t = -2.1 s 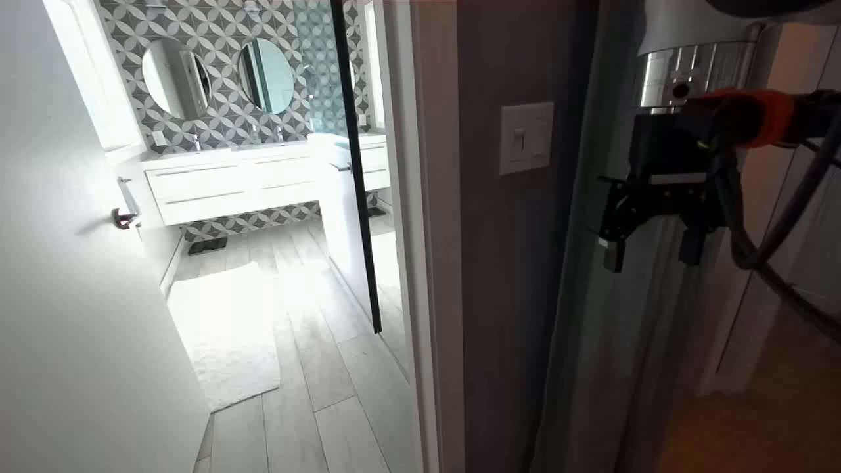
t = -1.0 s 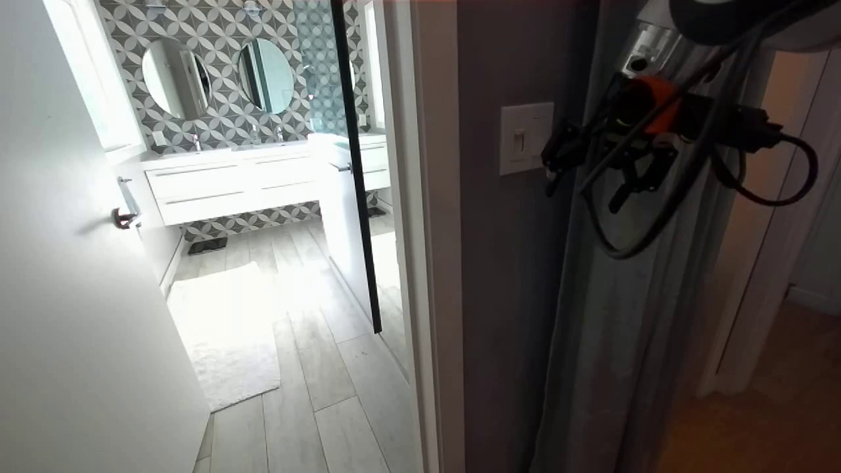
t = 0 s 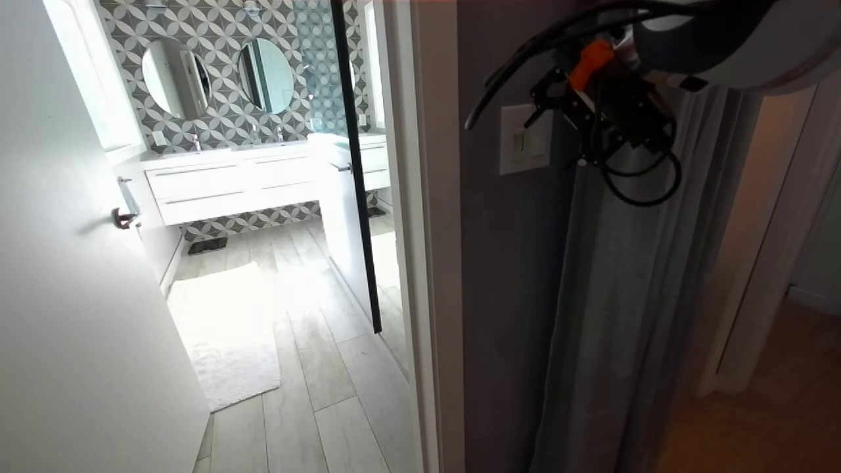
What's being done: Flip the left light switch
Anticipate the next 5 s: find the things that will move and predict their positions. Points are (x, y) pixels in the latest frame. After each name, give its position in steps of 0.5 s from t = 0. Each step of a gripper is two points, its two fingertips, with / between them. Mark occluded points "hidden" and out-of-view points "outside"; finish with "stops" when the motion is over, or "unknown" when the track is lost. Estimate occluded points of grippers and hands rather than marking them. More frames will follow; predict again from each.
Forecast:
black two-finger gripper: (526, 126)/(566, 168) (519, 123)/(550, 168) (518, 121)/(548, 168) (517, 121)/(536, 158) (516, 122)/(525, 148) (515, 123)/(514, 139) (520, 128)/(519, 149) (520, 129)/(516, 146) stops

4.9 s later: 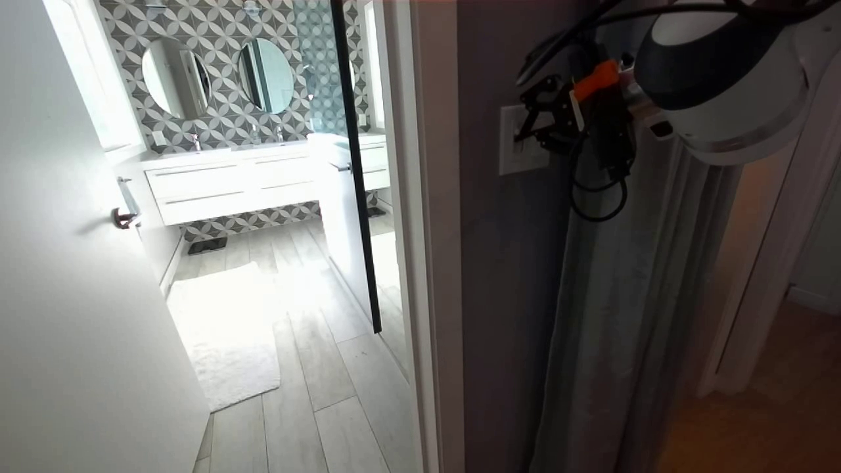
black two-finger gripper: (520, 134)/(515, 139) (520, 134)/(515, 139) (519, 135)/(515, 139) (518, 133)/(516, 139) (516, 127)/(518, 138) (513, 120)/(520, 135) (510, 102)/(517, 114) (515, 97)/(522, 112) (521, 106)/(528, 122) (527, 118)/(532, 131) (520, 122)/(527, 135)

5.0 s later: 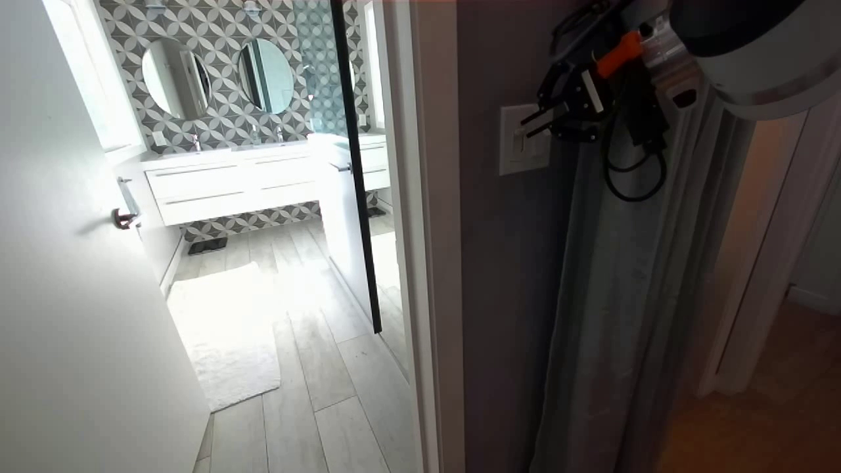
black two-finger gripper: (520, 122)/(527, 135) (518, 123)/(524, 136) (517, 125)/(521, 136) (518, 128)/(520, 134) (519, 129)/(520, 134) (519, 129)/(520, 134) (519, 131)/(520, 137) (519, 135)/(520, 140) (519, 138)/(524, 149) (519, 142)/(533, 167) (520, 143)/(544, 183)

